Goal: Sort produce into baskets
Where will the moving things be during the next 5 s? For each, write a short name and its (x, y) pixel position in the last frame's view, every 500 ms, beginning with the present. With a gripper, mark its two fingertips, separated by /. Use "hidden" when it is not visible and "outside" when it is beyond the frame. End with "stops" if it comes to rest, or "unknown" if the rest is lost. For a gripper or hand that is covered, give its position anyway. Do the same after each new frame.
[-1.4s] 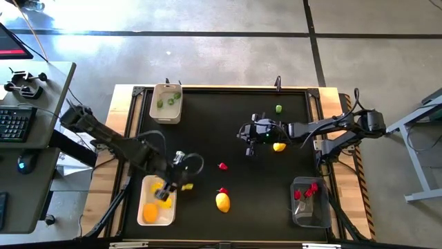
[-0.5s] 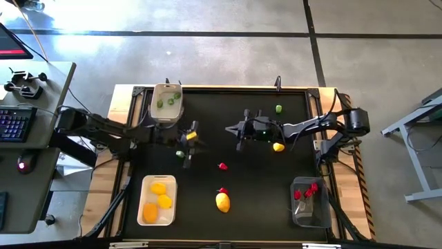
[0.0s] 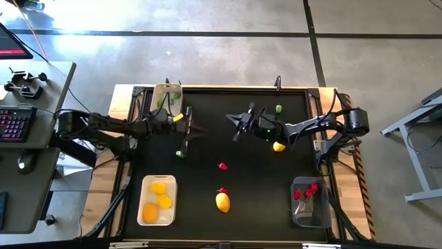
left gripper: (208, 131)/(207, 134) (205, 132)/(204, 134) (202, 133)/(201, 135) (199, 135)/(198, 137) (195, 140)/(194, 142) (194, 144)/(193, 145) stops
right gripper: (226, 115)/(225, 116) (228, 120)/(227, 122) (230, 125)/(229, 127) (232, 132)/(232, 134) (237, 141)/(236, 143) (239, 148)/(239, 149) (240, 144)/(237, 151) (232, 141)/(229, 151) (227, 142)/(224, 153) (225, 142)/(221, 154) (222, 142)/(219, 154)

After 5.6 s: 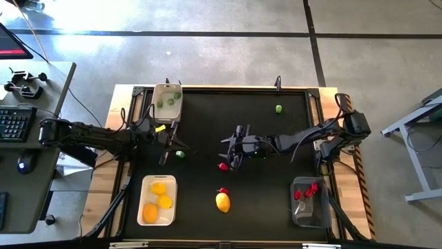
right gripper: (220, 142)/(218, 154) (218, 140)/(215, 152) (219, 147)/(216, 160) (221, 155)/(218, 169) (222, 158)/(219, 169) (223, 160)/(221, 168) (223, 161)/(222, 167) (246, 170)/(247, 176) (288, 185)/(292, 189) (297, 187)/(303, 192) (297, 185)/(306, 192)

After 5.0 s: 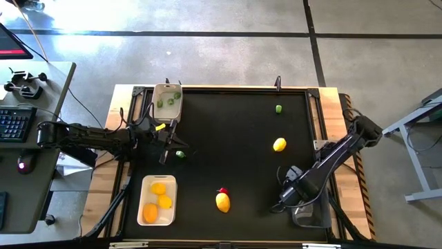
yellow lemon: (280, 145) (280, 145) hidden hidden hidden hidden hidden (234, 152) (232, 156) (229, 159) (228, 161)
left gripper: (190, 146)/(189, 147) (190, 146)/(189, 147) (190, 146)/(189, 147) (190, 146)/(189, 147) (190, 146)/(189, 147) (190, 146)/(189, 147) (191, 146)/(190, 148) (197, 148)/(196, 151) (209, 151)/(207, 157) (221, 154)/(218, 163) (228, 156)/(225, 167)
right gripper: (297, 185)/(306, 192) (278, 163)/(283, 173) (272, 150)/(275, 162) (275, 145)/(277, 156) (278, 139)/(280, 151) (272, 142)/(274, 153) (255, 145)/(255, 154) (233, 147)/(232, 157) (231, 151)/(231, 160) (228, 155)/(231, 163) (227, 156)/(230, 165)

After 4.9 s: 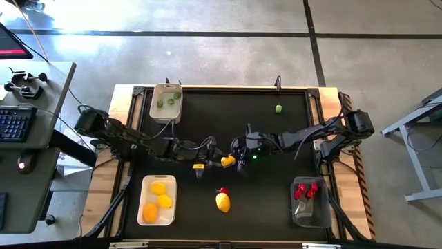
yellow lemon: (228, 161) (228, 161) (226, 164) (196, 174) (166, 183) stops
left gripper: (228, 156)/(224, 167) (228, 157)/(225, 166) (226, 159)/(223, 167) (198, 170)/(193, 177) (171, 181)/(162, 187) (171, 183)/(163, 189) (173, 182)/(161, 191) (173, 179)/(160, 189) (175, 161)/(167, 175) (194, 145)/(193, 149) (196, 131)/(196, 133)
right gripper: (227, 157)/(230, 165) (224, 154)/(229, 167) (230, 153)/(235, 165) (233, 148)/(236, 160) (237, 143)/(238, 154) (237, 143)/(238, 154) (237, 143)/(238, 154) (238, 143)/(238, 154) (249, 133)/(248, 145) (265, 115)/(262, 128) (276, 107)/(274, 120)

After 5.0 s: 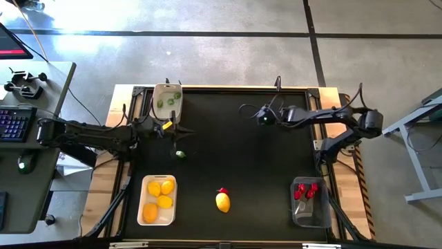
small green pepper: hidden hidden hidden hidden hidden (225, 135) (218, 139) (215, 139) (213, 139) (200, 122) (186, 104)
left gripper: (196, 131)/(196, 133) (196, 131)/(196, 133) (196, 131)/(196, 133) (197, 131)/(197, 133) (202, 133)/(202, 139) (208, 135)/(207, 142) (213, 136)/(212, 143) (213, 137)/(213, 142) (213, 137)/(213, 141) (200, 120)/(201, 124) (183, 104)/(186, 108)
right gripper: (276, 107)/(274, 120) (279, 104)/(277, 116) (279, 107)/(278, 112) (271, 109)/(270, 114) (244, 123)/(244, 128) (225, 133)/(225, 137) (219, 137)/(218, 141) (218, 135)/(217, 143) (216, 133)/(215, 145) (217, 130)/(216, 143) (218, 128)/(217, 141)

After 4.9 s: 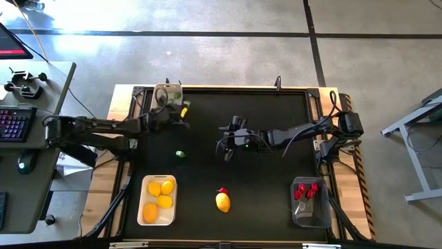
small green pepper: (186, 104) hidden hidden hidden (173, 113) stops
yellow-orange mango: (222, 203) (222, 203) (222, 203) (222, 203) (222, 203) (222, 203) (222, 203) (220, 203) (214, 203) (195, 203) (175, 203)
left gripper: (186, 102)/(189, 107) (170, 109)/(173, 113) (177, 112)/(178, 117) (183, 116)/(183, 121) (190, 119)/(189, 124) (192, 132)/(191, 136) (193, 144)/(193, 146) (193, 146)/(192, 149) (191, 149)/(190, 151) (181, 148)/(180, 152) (171, 148)/(170, 153)
right gripper: (218, 128)/(217, 141) (218, 128)/(217, 141) (219, 133)/(217, 146) (220, 137)/(218, 150) (221, 142)/(218, 155) (221, 170)/(222, 185) (221, 193)/(224, 208) (219, 195)/(223, 209) (213, 196)/(218, 209) (194, 196)/(198, 209) (175, 196)/(179, 209)

